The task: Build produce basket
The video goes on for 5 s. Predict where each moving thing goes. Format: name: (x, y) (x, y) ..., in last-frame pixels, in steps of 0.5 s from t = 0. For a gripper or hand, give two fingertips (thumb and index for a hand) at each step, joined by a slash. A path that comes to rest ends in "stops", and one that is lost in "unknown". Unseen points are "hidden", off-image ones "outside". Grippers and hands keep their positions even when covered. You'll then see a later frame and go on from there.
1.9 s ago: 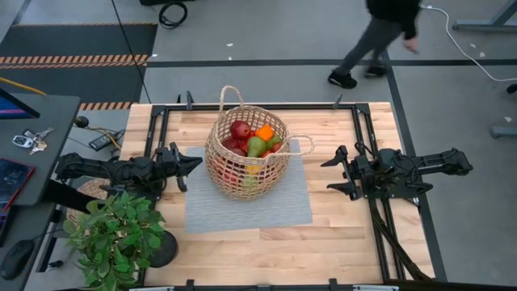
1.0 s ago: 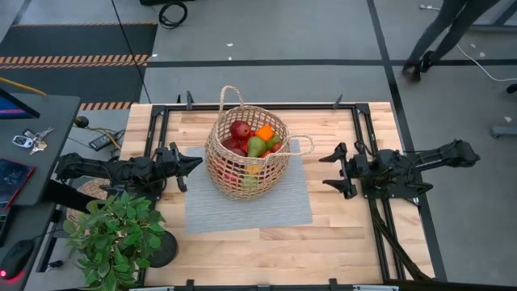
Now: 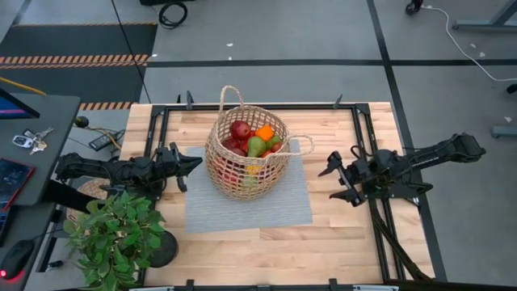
hand on the right: outside outside outside (476, 269)/(468, 264) (474, 261)/(464, 251) (473, 254)/(461, 242) outside outside outside outside outside
robot's right gripper: (329, 196)/(318, 176) (332, 193)/(319, 175) (331, 192)/(320, 174) (332, 192)/(322, 173) (331, 194)/(320, 176) (329, 195)/(319, 178) (332, 195)/(320, 177) (343, 202)/(327, 185) (340, 200)/(325, 183) (334, 177)/(325, 159) (335, 178)/(325, 159)

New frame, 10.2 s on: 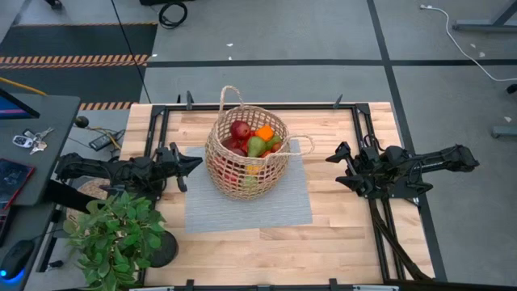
black computer mouse: (16, 259) (16, 259) (16, 259) (16, 259) (16, 259) (16, 259) (15, 259) (8, 262) (6, 265) stops
hand on the left: outside outside outside outside outside (0, 259)/(13, 250) (0, 257)/(14, 248) (0, 261)/(5, 252) (0, 262)/(7, 255) (0, 263)/(3, 255) (0, 263)/(2, 255)

